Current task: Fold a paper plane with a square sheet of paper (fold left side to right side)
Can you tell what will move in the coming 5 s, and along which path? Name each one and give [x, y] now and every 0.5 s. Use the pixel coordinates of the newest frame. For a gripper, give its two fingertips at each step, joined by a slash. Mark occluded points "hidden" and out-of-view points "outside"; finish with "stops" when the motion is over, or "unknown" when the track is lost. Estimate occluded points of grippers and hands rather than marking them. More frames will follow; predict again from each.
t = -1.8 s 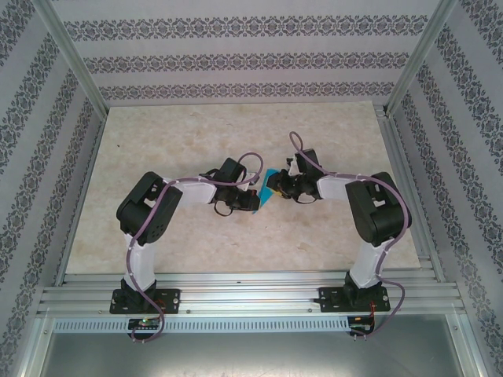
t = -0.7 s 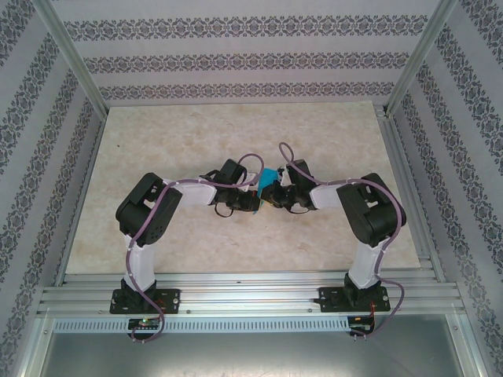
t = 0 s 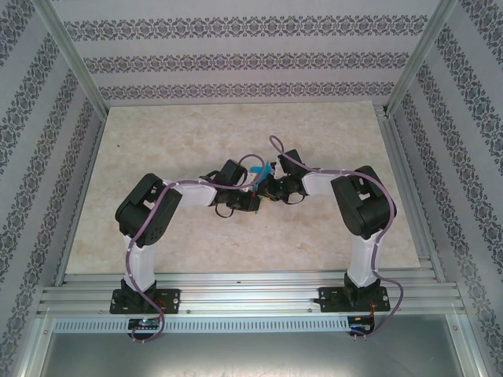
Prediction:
robot's left gripper: [258, 208]/[258, 208] [257, 207]/[258, 207] [257, 206]/[257, 206] [257, 207]/[257, 207] [256, 207]/[257, 207] [254, 211]/[254, 211] [250, 218]/[250, 219] [244, 225]/[245, 225] [257, 209]/[257, 209] stops
robot's right gripper: [258, 193]/[260, 194] [260, 183]/[262, 184] [262, 172]/[264, 173] [278, 156]/[282, 158] [256, 179]/[259, 181] [255, 183]/[258, 185] [254, 186]/[258, 187] [254, 184]/[258, 185] [254, 183]/[257, 185] [262, 179]/[264, 180] [254, 189]/[255, 189]

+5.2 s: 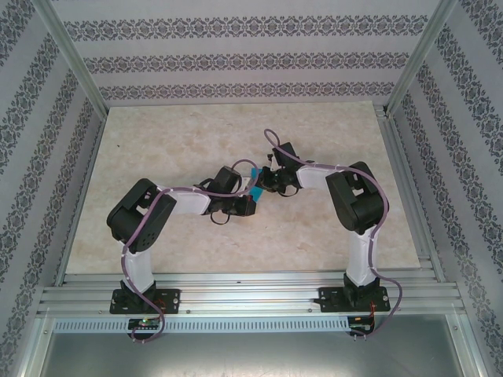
blue folded paper: [256, 185] [257, 185] [257, 185] [257, 186] [257, 187] [264, 189] [271, 190] [275, 194] stops
robot's left gripper: [254, 211]/[255, 211] [254, 211]/[254, 211] [254, 212]/[254, 212] [252, 214]/[253, 214] [229, 182]/[240, 181] [195, 198]/[209, 192] [211, 198]/[220, 194] [233, 195]/[242, 192] [213, 189]/[228, 186] [197, 199]/[213, 194] [195, 199]/[212, 195]
robot's right gripper: [256, 185]/[258, 186] [264, 178]/[265, 178] [271, 169]/[272, 170] [280, 161]/[283, 163] [272, 159]/[285, 162] [252, 187]/[265, 186] [273, 192]/[273, 192] [290, 188]/[294, 188] [269, 196]/[282, 193] [265, 209]/[282, 202] [269, 210]/[281, 204]

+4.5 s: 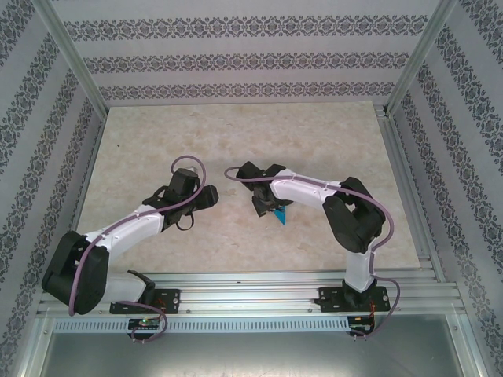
blue folded paper: [274, 195] [275, 195] [277, 194] [277, 194] [284, 189] [282, 193] [282, 188] [283, 164] [284, 150] stops
robot's left gripper: [197, 199]/[213, 194] [195, 199]/[212, 195] [195, 199]/[212, 195] [194, 200]/[212, 195] [194, 200]/[211, 196] [194, 201]/[211, 196] [193, 201]/[211, 197] [187, 198]/[207, 193] [178, 200]/[205, 195] [176, 200]/[203, 196] [151, 188]/[180, 179]
robot's right gripper: [265, 209]/[282, 202] [269, 210]/[281, 204] [275, 205]/[281, 203] [281, 202]/[281, 202] [288, 199]/[288, 199] [284, 204]/[288, 203] [284, 201]/[287, 201] [285, 172]/[286, 172] [284, 162]/[286, 162] [284, 161]/[292, 160] [304, 164]/[321, 164]

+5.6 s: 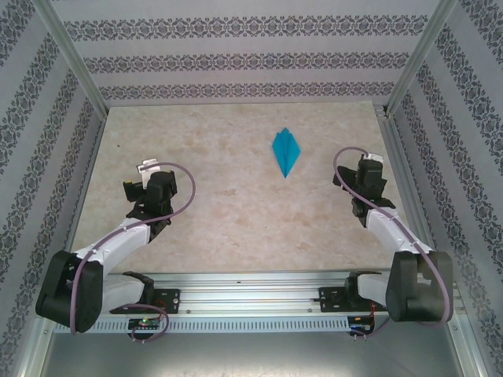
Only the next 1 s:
robot's left gripper: [133, 181]/[162, 174] [143, 178]/[171, 176] [143, 173]/[170, 171]
robot's right gripper: [342, 170]/[368, 179] [338, 164]/[364, 170] [337, 162]/[364, 167]

